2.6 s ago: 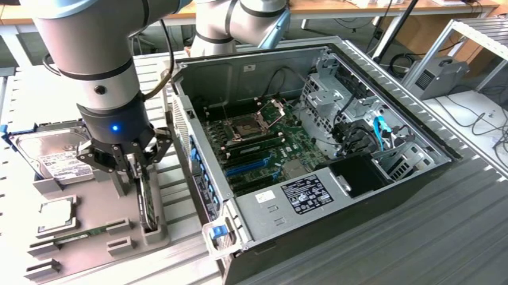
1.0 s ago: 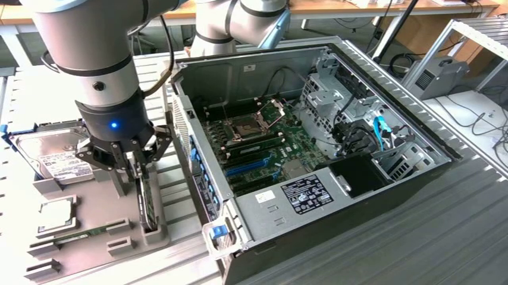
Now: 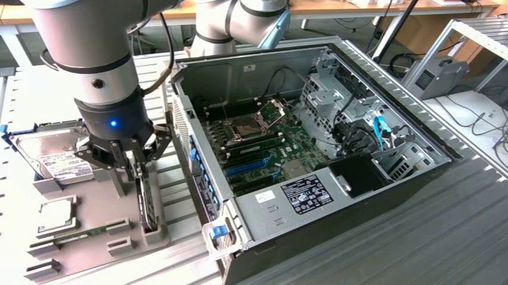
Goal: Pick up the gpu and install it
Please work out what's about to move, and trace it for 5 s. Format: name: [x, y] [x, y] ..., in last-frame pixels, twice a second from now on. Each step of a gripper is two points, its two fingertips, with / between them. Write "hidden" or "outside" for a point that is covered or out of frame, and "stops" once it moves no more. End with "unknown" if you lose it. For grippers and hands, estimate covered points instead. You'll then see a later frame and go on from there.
gripper: [146, 174]/[134, 176] [146, 173]/[133, 176] [145, 173]/[133, 176] [145, 173]/[133, 175] [145, 172]/[133, 174] [144, 168]/[131, 171] [143, 165]/[130, 167] stops

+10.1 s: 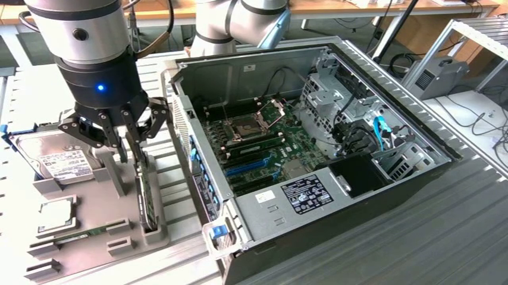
gripper: [140, 155]/[127, 158] [140, 155]/[127, 157] [140, 154]/[126, 157] [140, 153]/[126, 156] [139, 153]/[126, 156] [139, 153]/[126, 155] [139, 153]/[126, 155] [146, 151]/[119, 156] [146, 154]/[120, 160] [149, 162]/[122, 168] [149, 167]/[123, 173]

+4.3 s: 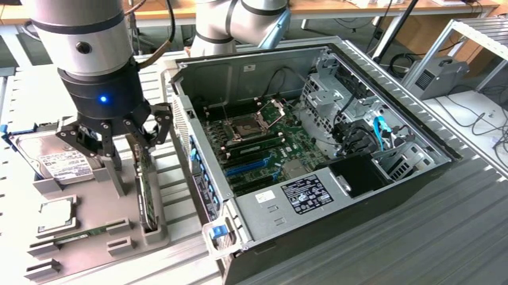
gripper: [148, 159]/[121, 165] [149, 165]/[123, 171] [150, 169]/[124, 175] [150, 173]/[125, 179] [151, 176]/[126, 182] [152, 179]/[127, 185] [154, 182]/[130, 187] [155, 184]/[131, 190] [155, 185]/[131, 190] [151, 186]/[136, 190] [148, 187]/[138, 189]

